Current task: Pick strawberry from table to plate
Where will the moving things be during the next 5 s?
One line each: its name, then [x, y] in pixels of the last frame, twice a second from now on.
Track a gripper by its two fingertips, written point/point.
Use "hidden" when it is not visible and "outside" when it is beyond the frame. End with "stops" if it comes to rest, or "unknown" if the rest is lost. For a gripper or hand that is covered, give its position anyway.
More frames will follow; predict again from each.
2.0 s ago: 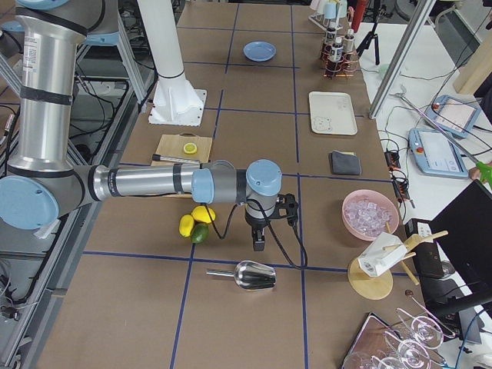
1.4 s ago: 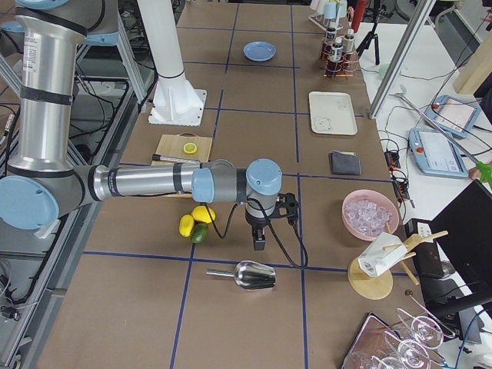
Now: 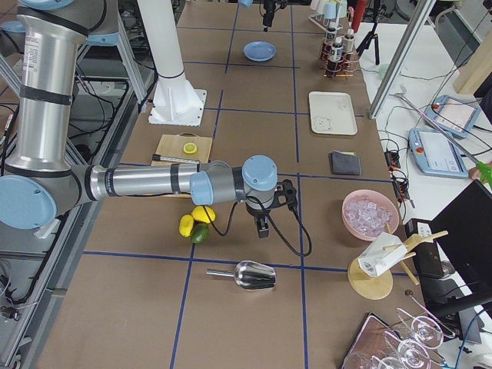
blue plate: [259, 51] [259, 51] [259, 51] [260, 51] [263, 56] [263, 65] [257, 83] [250, 101] [252, 107] stops
robot's left gripper: [269, 30]/[265, 35] [266, 41]/[262, 45] [266, 44]/[261, 48] [266, 47]/[263, 50] [266, 50]/[265, 50] [267, 61]/[267, 61] [253, 90]/[253, 90] [249, 96]/[249, 96] [254, 99]/[254, 100] [254, 100]/[254, 100] [255, 96]/[254, 98]
robot's right gripper: [256, 206]/[261, 231] [256, 206]/[262, 230] [256, 205]/[262, 230] [256, 205]/[262, 229] [256, 204]/[261, 228] [257, 200]/[262, 225] [257, 199]/[262, 223] [257, 199]/[261, 223] [256, 199]/[261, 223] [255, 197]/[260, 221] [255, 192]/[257, 213]

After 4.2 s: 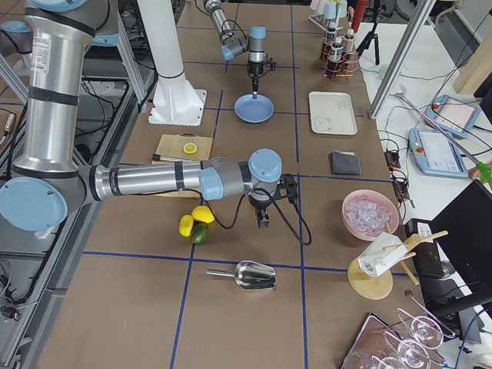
robot's left gripper: [254, 100]/[254, 100] [254, 99]/[254, 100] [255, 94]/[254, 96] [254, 91]/[254, 94] [255, 91]/[256, 93] [256, 91]/[256, 93] [255, 89]/[256, 90] [254, 78]/[254, 79] [259, 62]/[258, 64] stops
robot's right gripper: [256, 198]/[261, 222] [255, 195]/[258, 218] [255, 193]/[257, 213] [259, 197]/[260, 216] [256, 197]/[257, 215] [258, 198]/[258, 206] [260, 168]/[260, 174] [253, 117]/[251, 122] [254, 100]/[251, 104] [255, 104]/[252, 108] [255, 108]/[252, 112]

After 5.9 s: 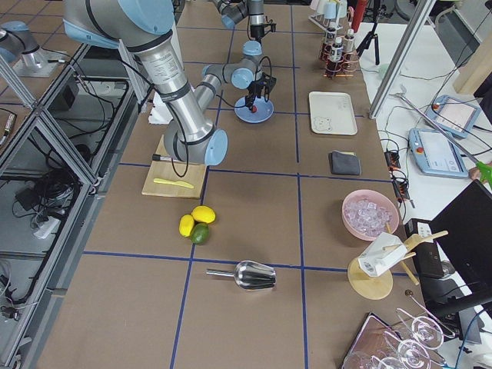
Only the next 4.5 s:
robot's left gripper: [259, 60]/[258, 63] [264, 49]/[262, 53] [273, 26]/[267, 32] [279, 2]/[272, 9] outside outside/[264, 2] stops
robot's right gripper: [258, 101]/[251, 111] [259, 113]/[254, 128] [263, 160]/[263, 179] [263, 198]/[268, 220] [259, 211]/[263, 235] [253, 212]/[257, 237] [250, 214]/[252, 239] [247, 217]/[249, 242] stops

